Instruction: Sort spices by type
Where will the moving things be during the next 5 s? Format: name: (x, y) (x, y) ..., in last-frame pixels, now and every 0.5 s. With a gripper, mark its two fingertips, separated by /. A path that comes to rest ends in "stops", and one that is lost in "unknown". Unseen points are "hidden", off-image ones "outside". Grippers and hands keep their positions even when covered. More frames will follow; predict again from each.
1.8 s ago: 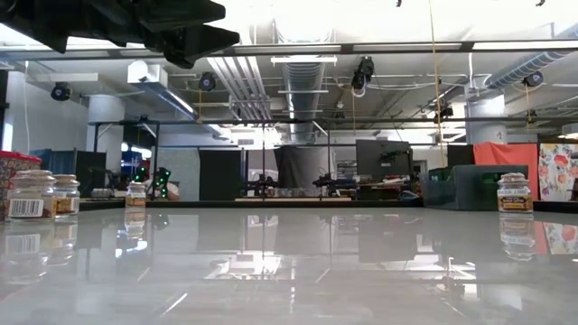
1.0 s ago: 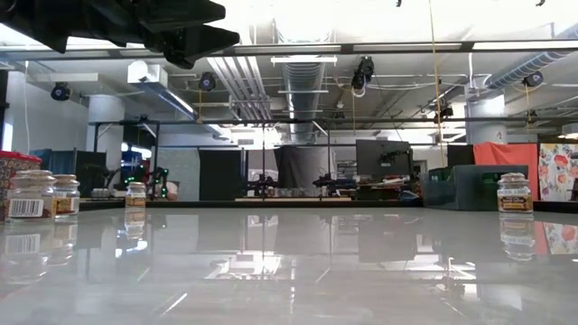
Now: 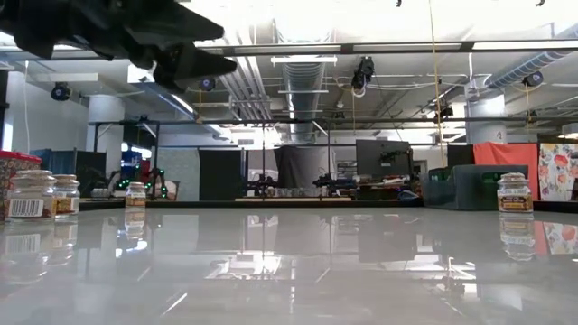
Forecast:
robot's left gripper: (236, 66)/(224, 37) (265, 95)/(261, 79) (264, 109)/(261, 98) (179, 120)/(175, 106) (24, 126)/(38, 118) outside/(21, 130) outside/(27, 150) outside/(33, 160) outside/(30, 150) outside/(23, 164) outside/(37, 151)
robot's right gripper: outside (296, 113)/(296, 113) (264, 113)/(264, 113) (259, 120)/(259, 120) (255, 121)/(255, 121) (259, 128)/(259, 128) (260, 128)/(260, 128) (265, 136)/(265, 136) stops

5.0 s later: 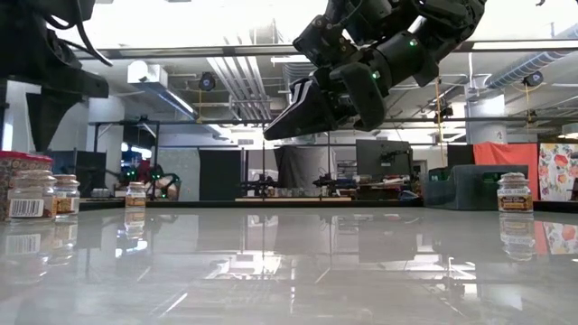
patterned smoked paprika tin with red lid: (19, 187) (11, 187) (12, 187) (45, 187) (105, 176) (206, 147) (306, 134) (359, 166) (368, 181) stops
small glass spice jar with barcode label: (32, 199) (32, 199) (38, 199) (73, 198) (96, 198) (104, 197) (110, 197) stops
robot's left gripper: outside/(37, 151) outside/(29, 170) outside/(54, 171) (44, 179)/(90, 179) (93, 168)/(119, 168) (196, 107)/(211, 104) (317, 130)/(320, 128) (368, 167)/(372, 167) (373, 170)/(378, 168) (341, 129)/(339, 124) (303, 80)/(308, 64)
robot's right gripper: (265, 136)/(265, 136) (265, 137)/(265, 137) (266, 138)/(266, 138) (266, 138)/(266, 138) (266, 138)/(266, 138) (312, 131)/(312, 131) (393, 108)/(393, 108) (473, 123)/(473, 123) (487, 148)/(480, 149) (460, 115)/(440, 126) (401, 73)/(384, 95)

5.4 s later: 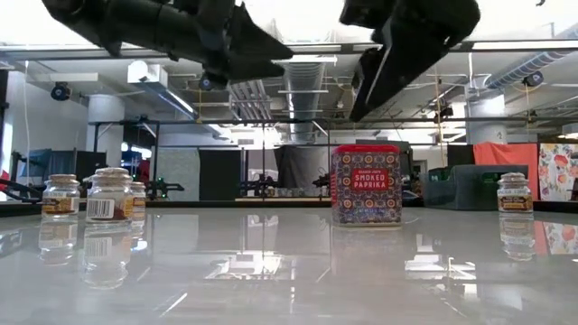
patterned smoked paprika tin with red lid: (367, 185) (367, 185) (367, 185) (420, 139) (490, 77) hidden hidden hidden hidden hidden hidden
robot's left gripper: (285, 70)/(292, 55) (278, 76)/(285, 65) (280, 73)/(287, 63) (278, 78)/(285, 69) (285, 60)/(294, 57) (295, 42)/(307, 35) (298, 30)/(310, 27) (297, 39)/(309, 36) stops
robot's right gripper: (369, 109)/(354, 120) (357, 138)/(340, 145) (371, 171)/(357, 174) (378, 143)/(368, 154) (530, 28)/(512, 63) outside outside outside outside outside outside

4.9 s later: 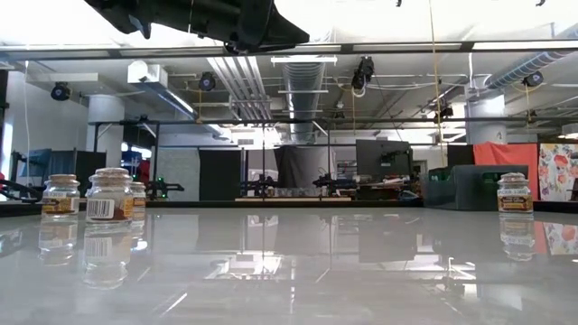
robot's left gripper: (296, 43)/(308, 39) (296, 43)/(308, 39) (296, 43)/(308, 39) (297, 43)/(308, 39) (313, 15)/(293, 1) (386, 54)/(366, 41) (428, 49)/(420, 35) (429, 69)/(424, 59) (552, 123)/outside outside outside

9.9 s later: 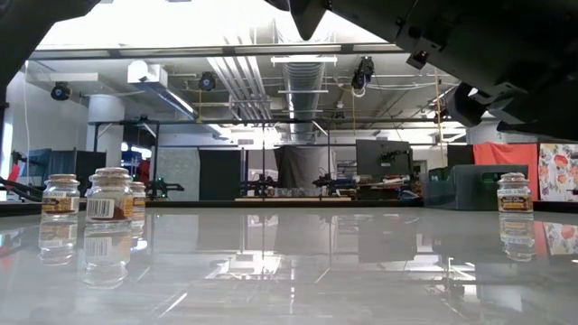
robot's left gripper: outside outside outside (426, 129)/(444, 150) (325, 73)/(334, 68) (325, 56)/(337, 42) (334, 66)/(351, 49) (335, 74)/(352, 58) (335, 76)/(352, 61) (325, 77)/(337, 67) (194, 119)/(197, 119)
robot's right gripper: outside outside outside outside outside outside outside outside outside outside outside/(541, 63)

